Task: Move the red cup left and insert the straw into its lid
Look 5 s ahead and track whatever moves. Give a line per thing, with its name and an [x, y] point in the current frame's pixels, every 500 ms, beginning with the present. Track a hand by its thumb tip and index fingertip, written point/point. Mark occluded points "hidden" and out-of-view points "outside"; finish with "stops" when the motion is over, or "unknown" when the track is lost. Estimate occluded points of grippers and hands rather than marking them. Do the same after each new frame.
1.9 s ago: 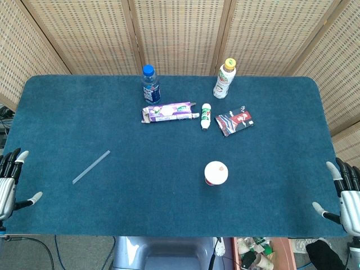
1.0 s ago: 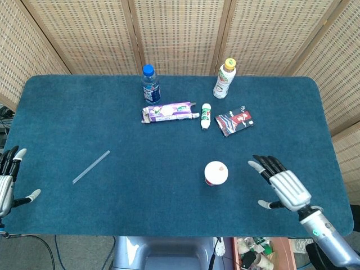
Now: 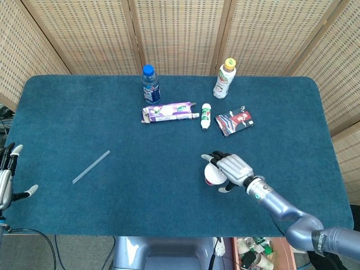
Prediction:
red cup with white lid: [216, 173] [213, 175] [188, 170] [144, 182] [140, 190] [143, 190] stops
left hand: [38, 186]/[22, 146] [38, 186]/[24, 145] [42, 186]/[28, 146] [37, 184]/[21, 144] [35, 184]/[19, 143] [37, 184]/[21, 144] [40, 185]/[25, 145] [46, 186]/[34, 145] [61, 180]/[53, 140] [83, 168]/[79, 140] [95, 160]/[90, 142]
right hand: [219, 190]/[202, 156] [213, 187]/[202, 164] [190, 182]/[175, 160] [150, 194]/[130, 174] [145, 201]/[125, 182] [153, 200]/[126, 176] [172, 185]/[142, 155] [238, 167]/[220, 130] [303, 177]/[301, 137] [300, 192]/[308, 152] [305, 191]/[314, 151]

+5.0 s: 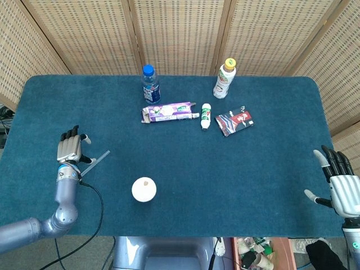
translucent straw: [91, 167] [91, 167] [91, 167] [98, 175] stops
left hand: [95, 160]/[90, 142] [102, 162]/[98, 149] [107, 162]/[104, 151] [119, 174]/[117, 160] [118, 173]/[116, 159] [119, 181]/[117, 167] [120, 183]/[119, 168] [118, 180]/[118, 165] [119, 178]/[118, 170] [119, 177]/[118, 171] [119, 176]/[119, 173]

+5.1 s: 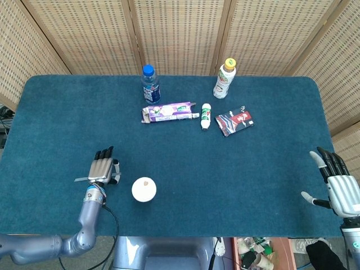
translucent straw: [98, 177] [97, 172] [111, 160] [129, 166] [138, 174] [138, 176] [141, 176] [144, 177] [144, 177] [144, 181] [145, 182]
left hand: [119, 175]/[119, 173] [118, 169]/[117, 167] [128, 156]/[126, 154] [137, 166]/[135, 162] [139, 173]/[137, 169] [140, 174]/[138, 170] [144, 173]/[142, 169] [147, 173]/[146, 169] [146, 173]/[145, 170] [147, 177]/[145, 174] [148, 180]/[147, 169]

